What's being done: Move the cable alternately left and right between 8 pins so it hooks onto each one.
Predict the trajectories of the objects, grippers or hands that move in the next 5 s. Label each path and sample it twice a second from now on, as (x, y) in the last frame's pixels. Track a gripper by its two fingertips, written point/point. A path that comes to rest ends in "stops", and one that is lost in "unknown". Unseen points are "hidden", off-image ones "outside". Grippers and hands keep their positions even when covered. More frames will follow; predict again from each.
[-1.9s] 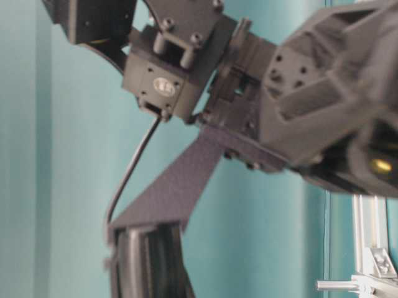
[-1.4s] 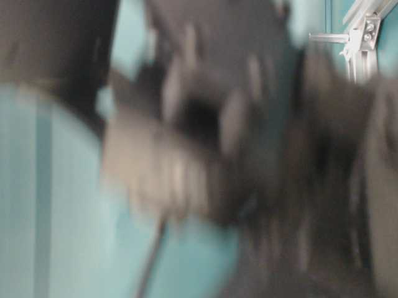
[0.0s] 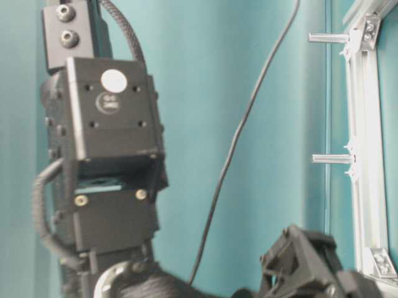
white flat cable: hidden hidden (376, 265) hidden hidden (325, 294) (329, 287) (329, 278) (326, 275) (328, 259) (331, 233)
robot's right gripper: outside (390, 289)/(381, 269) (375, 267)/(368, 252) outside/(366, 288) outside outside (312, 292)/(309, 279) (315, 274)/(310, 261) (317, 272)/(313, 259) (324, 264)/(320, 251) (320, 198)/(315, 188)

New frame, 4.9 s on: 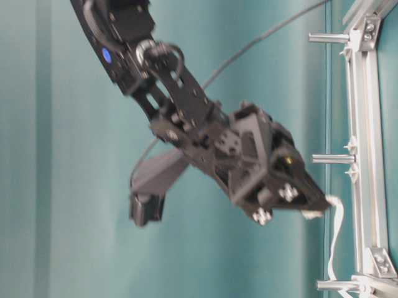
white flat cable: (333, 241) (325, 205) (329, 174) (329, 155) (329, 153) (337, 152) (342, 157) (347, 161) (347, 163) (348, 165) (347, 162)
robot's right gripper: (325, 214)/(320, 203) (307, 147)/(302, 138) (300, 74)/(295, 67) (304, 36)/(297, 31) (279, 33)/(270, 30) (303, 27)/(295, 23) (317, 24)/(309, 19) (341, 12)/(339, 5) (350, 13)/(350, 6) (352, 21)/outside (292, 20)/outside

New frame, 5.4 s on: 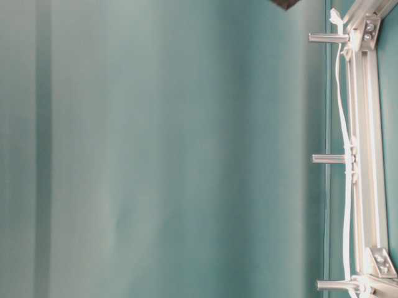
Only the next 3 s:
white flat cable: (347, 159) (347, 159) (348, 182) stops
robot's right gripper: (286, 5)/outside outside outside outside outside outside outside

